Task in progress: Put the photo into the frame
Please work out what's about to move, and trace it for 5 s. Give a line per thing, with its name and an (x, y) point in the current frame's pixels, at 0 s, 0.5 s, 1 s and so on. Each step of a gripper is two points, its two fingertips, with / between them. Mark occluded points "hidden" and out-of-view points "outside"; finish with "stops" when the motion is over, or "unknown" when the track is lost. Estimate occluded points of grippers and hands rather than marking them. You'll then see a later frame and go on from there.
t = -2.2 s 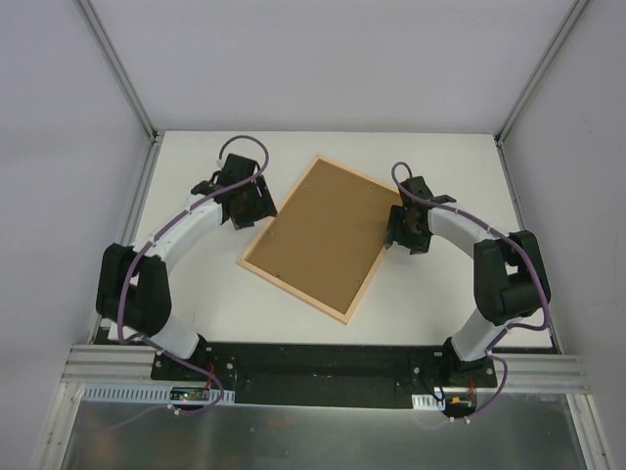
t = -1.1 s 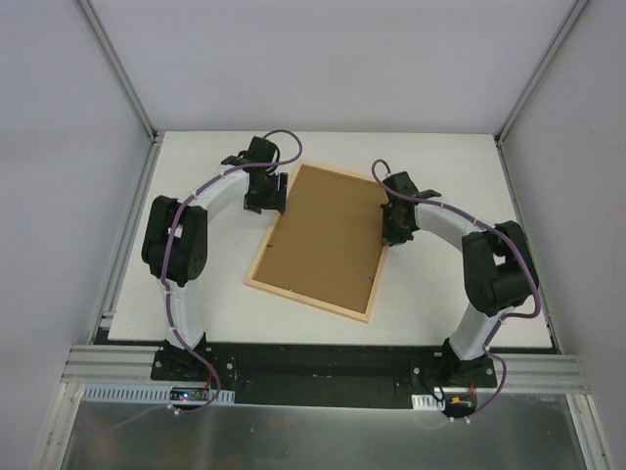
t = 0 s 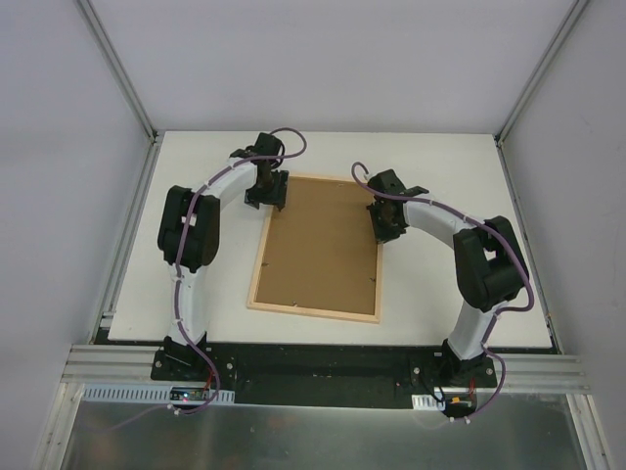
robot's left gripper: (259, 206)/(279, 208) (262, 204)/(280, 206) (267, 205)/(274, 206) (266, 205)/(270, 205) (257, 206)/(273, 205) (249, 269)/(262, 258) (260, 306)/(270, 295) (265, 310)/(274, 301) (268, 312)/(277, 303) (271, 317)/(281, 308) (268, 311)/(276, 303)

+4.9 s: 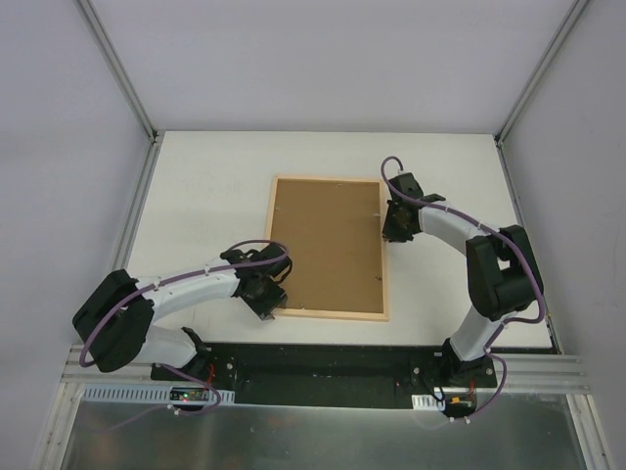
wooden picture frame with photo: (326, 248) (325, 238) (329, 238) (324, 236) (324, 236) (323, 236) (318, 239) (307, 244) stops
robot's left gripper: (270, 313)/(278, 305) (249, 269)/(250, 267) (243, 228)/(245, 228) (238, 235)/(255, 228) (246, 261)/(257, 255) (251, 259)/(257, 257) (242, 245)/(244, 245) (230, 243)/(232, 243) stops
robot's right gripper: (386, 239)/(389, 240) (379, 236)/(400, 240) (378, 230)/(403, 233) (380, 229)/(406, 230) (379, 227)/(405, 229) (379, 227)/(405, 229) (383, 226)/(410, 228) (382, 250)/(407, 251) (376, 249)/(397, 249) (378, 246)/(388, 246) (380, 247)/(387, 246)

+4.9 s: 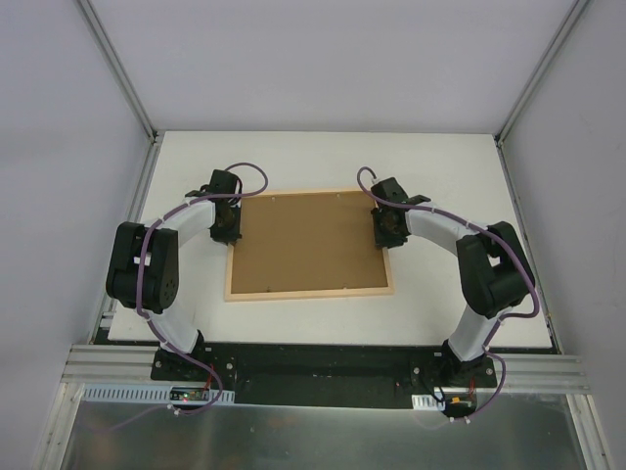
robot's left gripper: (230, 242)/(232, 243) (231, 242)/(233, 242) (231, 242)/(233, 242) (231, 242)/(233, 242) (231, 242)/(233, 242) (231, 242)/(233, 242) (230, 242)/(232, 242) (231, 242)/(233, 242) (231, 247)/(241, 246) (232, 225)/(242, 225) (232, 230)/(242, 229)

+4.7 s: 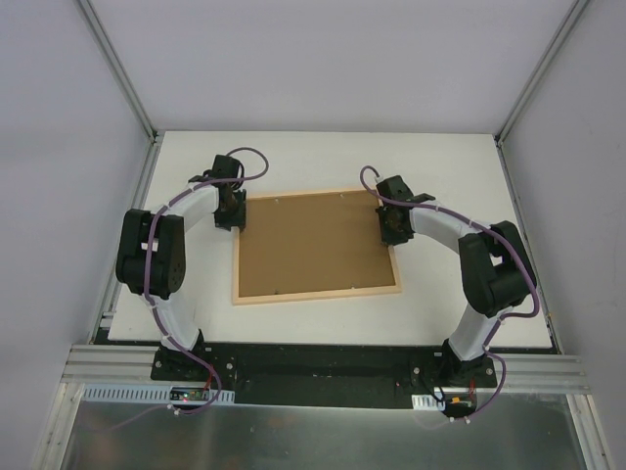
wooden picture frame with photo: (313, 246) (313, 246) (313, 245) (313, 245) (313, 245) (314, 244) (317, 243) (318, 242) (320, 241) (327, 224) (336, 207)
robot's left gripper: (231, 228)/(241, 228) (233, 229)/(242, 229) (236, 228)/(238, 228) (228, 212)/(243, 213) (272, 223)/(288, 228) (304, 252)/(321, 266) (353, 285)/(364, 309) (368, 283)/(373, 305) (368, 278)/(369, 281) (372, 257)/(374, 261) (380, 203)/(384, 209)
robot's right gripper: (389, 244)/(393, 243) (390, 243)/(393, 243) (390, 243)/(394, 243) (390, 242)/(399, 241) (390, 248)/(402, 247) (393, 248)/(394, 248) (399, 247)/(399, 247) (402, 250)/(403, 250) (402, 246)/(402, 246) (395, 203)/(431, 206) (442, 170)/(479, 185)

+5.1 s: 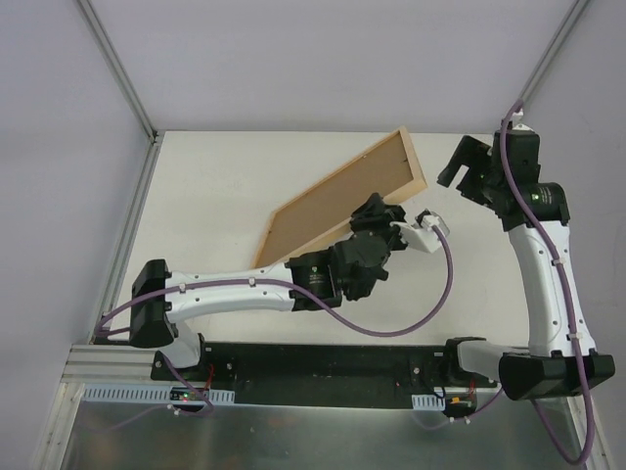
wooden picture frame with photo: (338, 203) (331, 196) hidden (308, 191) (305, 193) (299, 194) (298, 199) (294, 200) (294, 215) (306, 239) (319, 244)
robot's left gripper: (377, 192)/(382, 198) (359, 177)/(363, 185) (363, 154)/(368, 162) (357, 148)/(362, 155) (344, 138)/(351, 145) (318, 129)/(327, 135) (299, 132)/(308, 136) (282, 128)/(291, 128) (261, 144)/(267, 141) (271, 176)/(275, 173) (277, 197)/(284, 190)
robot's right gripper: (443, 176)/(478, 192) (428, 194)/(453, 214) (420, 200)/(443, 220) (413, 200)/(435, 218) (393, 188)/(411, 200) (372, 176)/(383, 189) (354, 184)/(361, 197) (370, 186)/(379, 199) (378, 201)/(395, 214) (382, 216)/(400, 228) (383, 221)/(401, 233)

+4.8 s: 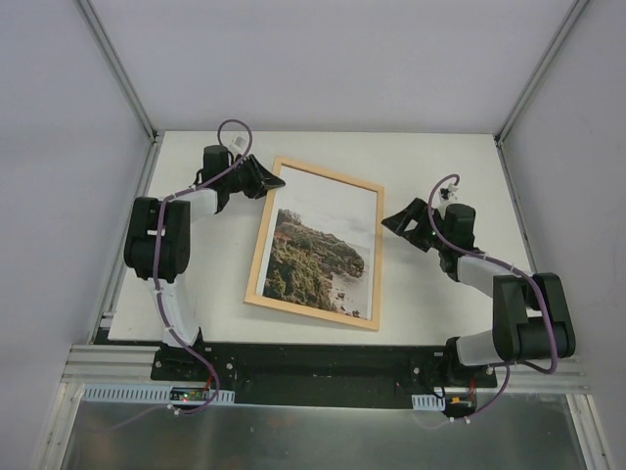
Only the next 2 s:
robot's left gripper: (280, 185)/(283, 182) (265, 201)/(278, 192) (229, 198)/(255, 188) (233, 241)/(265, 234) (237, 241)/(271, 240)
robot's right gripper: (384, 220)/(402, 232) (383, 222)/(401, 234) (385, 225)/(407, 236) (378, 245)/(407, 252) (398, 246)/(429, 252)

